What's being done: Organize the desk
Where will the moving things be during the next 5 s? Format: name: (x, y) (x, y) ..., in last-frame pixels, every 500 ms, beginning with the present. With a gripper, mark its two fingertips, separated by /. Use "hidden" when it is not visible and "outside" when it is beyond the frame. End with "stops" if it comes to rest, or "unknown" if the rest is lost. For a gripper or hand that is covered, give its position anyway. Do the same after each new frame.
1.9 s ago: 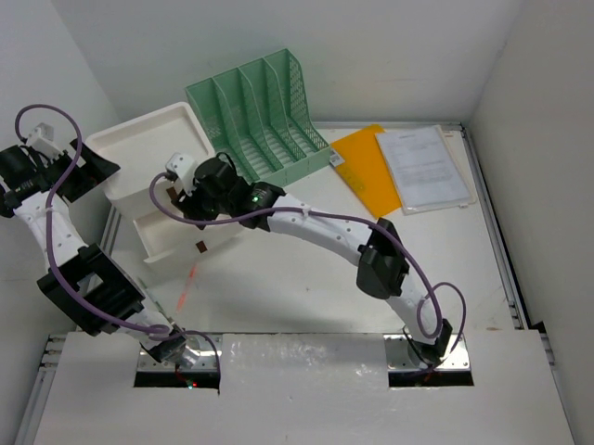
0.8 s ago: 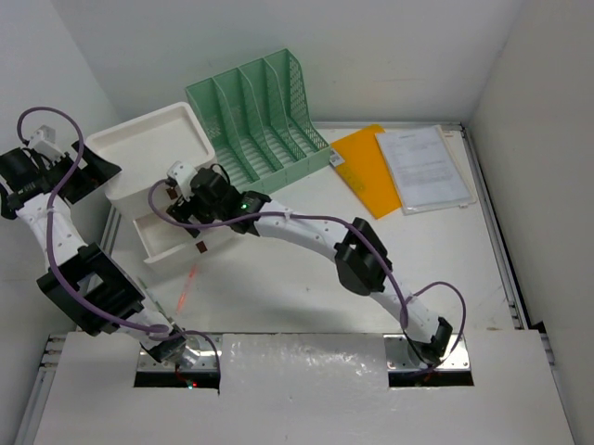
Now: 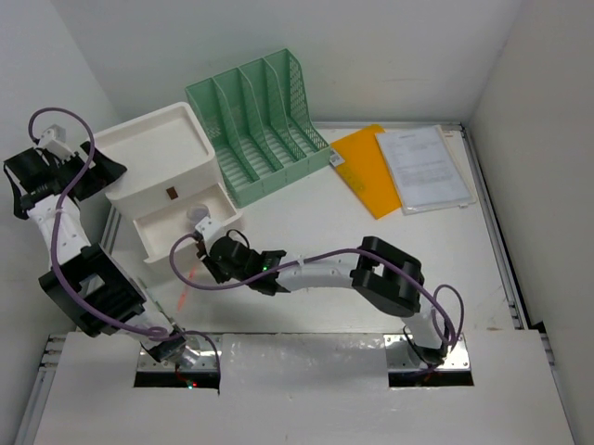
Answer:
white drawer cabinet: (156, 169) (156, 169) (155, 164) (154, 159) stops
white drawer with brown handle: (187, 223) (183, 220) (176, 212) (172, 205) (174, 203) (175, 202) (175, 202) (178, 205) stops
small round clear container: (198, 216) (195, 212) hidden hidden hidden hidden (187, 193) (190, 195) stops
robot's left gripper: (104, 181)/(123, 169) (106, 176)/(119, 169) (105, 171)/(115, 167) (104, 168)/(111, 165) (104, 167)/(111, 165) (105, 166)/(111, 164) (105, 166)/(112, 164) (107, 166)/(113, 165) (112, 176)/(119, 174) (108, 170)/(113, 167) (108, 168)/(113, 166)
robot's right gripper: (209, 262)/(216, 256) (194, 244)/(197, 242) (182, 232)/(182, 231) (183, 222)/(183, 222) (195, 219)/(195, 219) (218, 211)/(219, 209) (188, 219)/(203, 208) (211, 215)/(226, 205) (221, 211)/(235, 201) (224, 196)/(233, 180) (233, 216)/(245, 199)

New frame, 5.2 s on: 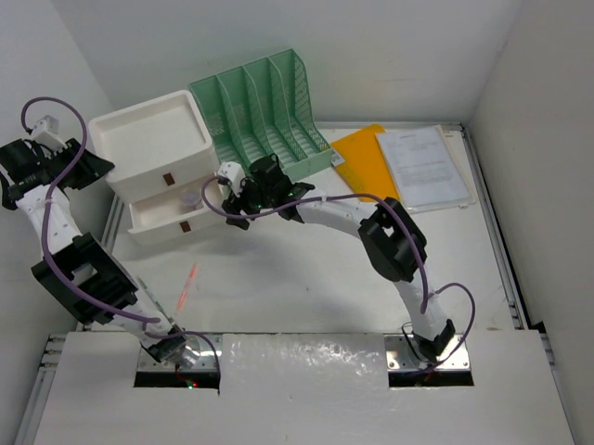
white drawer with brown handle: (179, 207) (179, 207) (183, 207) (179, 201) (180, 197) (179, 192) (176, 189) stops
robot's right gripper: (228, 219)/(236, 201) (227, 208)/(228, 202) (232, 205)/(232, 201) (226, 196)/(227, 192) (225, 182)/(233, 171) (219, 178)/(231, 166) (204, 166)/(221, 154) (207, 165)/(224, 155) (185, 205)/(198, 196) (181, 206)/(194, 200) (186, 199)/(196, 195)

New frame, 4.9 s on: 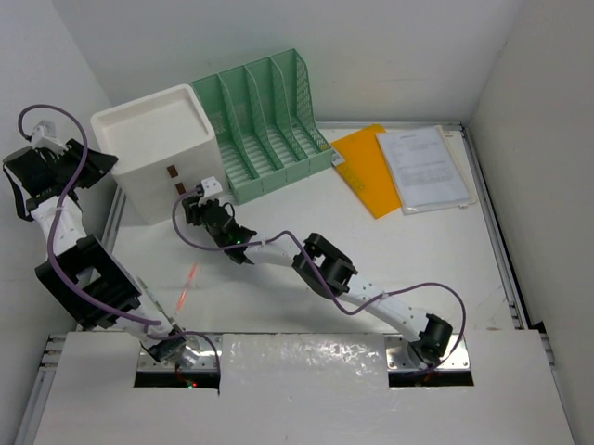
white drawer with brown handle: (185, 204) (188, 205) (188, 205) (190, 207) (195, 216) stops
robot's left gripper: (113, 164)/(118, 160) (118, 168)/(123, 164) (118, 167)/(123, 164) (116, 166)/(121, 162) (116, 166)/(120, 162) (118, 172)/(126, 165) (106, 179)/(123, 176) (122, 257)/(138, 255) (129, 280)/(145, 281) (127, 283)/(138, 297) (149, 288)/(154, 305)
robot's right gripper: (186, 198)/(196, 194) (188, 204)/(197, 201) (195, 202)/(195, 202) (197, 209)/(197, 209) (207, 232)/(207, 232) (199, 237)/(216, 221) (207, 245)/(225, 223) (219, 255)/(237, 231) (228, 261)/(247, 237) (233, 266)/(250, 240) (235, 269)/(252, 243)

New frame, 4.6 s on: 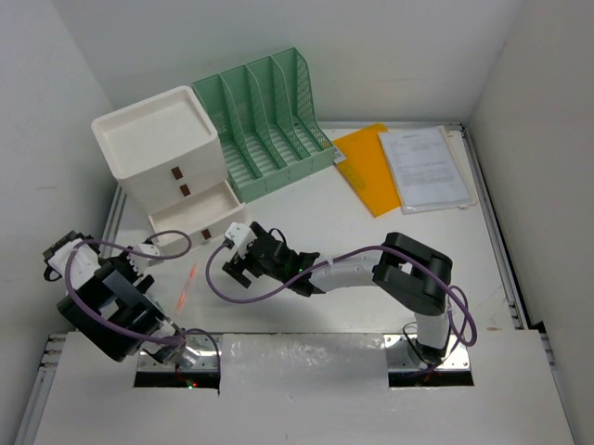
orange pen: (187, 286) (187, 286) (187, 286) (189, 287) (195, 290) (202, 293) (209, 295) (218, 296) (226, 297) (234, 299) (242, 301)
robot's left gripper: (134, 285)/(143, 301) (147, 285)/(152, 303) (147, 284)/(152, 302) (147, 273)/(154, 291) (147, 282)/(163, 284) (143, 281)/(155, 282) (140, 283)/(141, 283) (142, 284)/(143, 284) (134, 264)/(135, 264) (179, 203)/(180, 204) (201, 187)/(205, 192)
robot's right gripper: (233, 266)/(250, 241) (235, 269)/(252, 244) (236, 271)/(253, 246) (238, 276)/(254, 250) (240, 276)/(256, 250) (241, 276)/(258, 250) (216, 280)/(230, 256) (218, 288)/(238, 270) (223, 282)/(244, 270) (228, 279)/(248, 270) (236, 279)/(256, 270)

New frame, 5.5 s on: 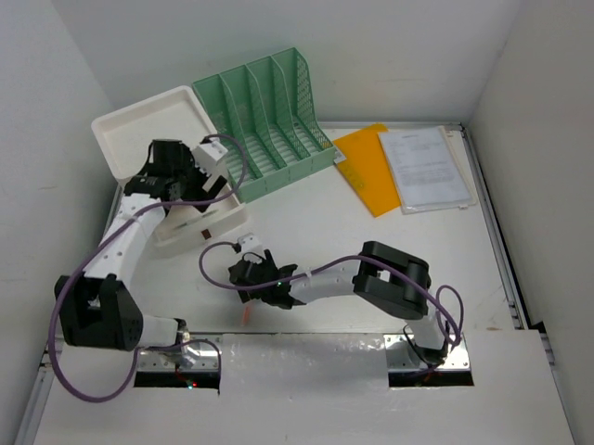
white drawer with brown handle: (197, 219) (197, 219) (197, 219) (197, 219) (197, 219) (197, 219) (197, 219) (196, 218) (191, 211) (189, 206) (188, 205)
orange pen: (248, 301) (256, 300) hidden hidden (197, 209) hidden (201, 201) (201, 201) (199, 198) hidden hidden
robot's left gripper: (184, 176)/(209, 197) (166, 177)/(196, 198) (156, 182)/(187, 204) (103, 158)/(140, 173) (75, 149)/(113, 152) (82, 145)/(116, 142) (95, 144)/(127, 139) (105, 143)/(121, 140) (106, 142)/(113, 140) (106, 141)/(113, 139) (106, 141)/(121, 139)
robot's right gripper: (245, 284)/(263, 275) (253, 296)/(263, 291) (277, 287)/(277, 287) (237, 241)/(237, 241) (204, 211)/(203, 209) (203, 207)/(200, 185) (227, 216)/(228, 215) (221, 237)/(221, 237) (216, 206)/(216, 206) (204, 201)/(204, 201) (214, 219)/(231, 201)

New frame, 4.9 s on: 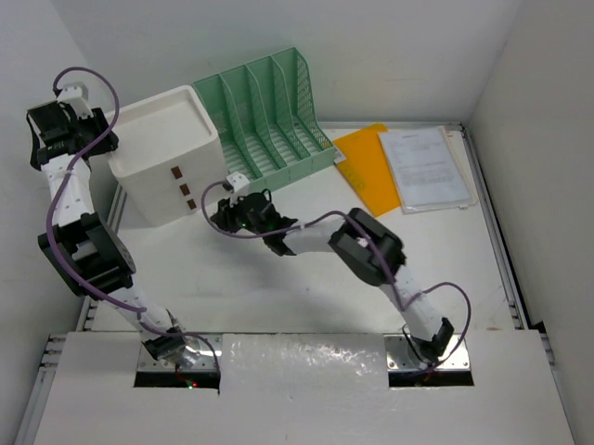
clear sleeve of documents: (425, 169) (425, 169) (425, 169) (425, 169) (426, 168) (429, 169) (425, 171) (412, 178) (394, 188) (377, 185) (340, 143)
robot's left gripper: (106, 141)/(118, 139) (107, 144)/(126, 141) (111, 154)/(133, 152) (111, 156)/(134, 154) (111, 155)/(135, 154) (151, 143)/(175, 149) (239, 165)/(264, 189) (345, 194)/(357, 226) (375, 174)/(388, 207) (382, 190)/(382, 190) (313, 154)/(313, 154)
robot's right gripper: (213, 215)/(219, 210) (348, 159)/(356, 157) (411, 218)/(422, 233) (421, 197)/(424, 212) (422, 204)/(422, 204) (435, 205)/(435, 205) (437, 156)/(437, 156) (425, 162)/(425, 162) (415, 160)/(415, 160) (406, 160)/(413, 163) (407, 159)/(443, 152)

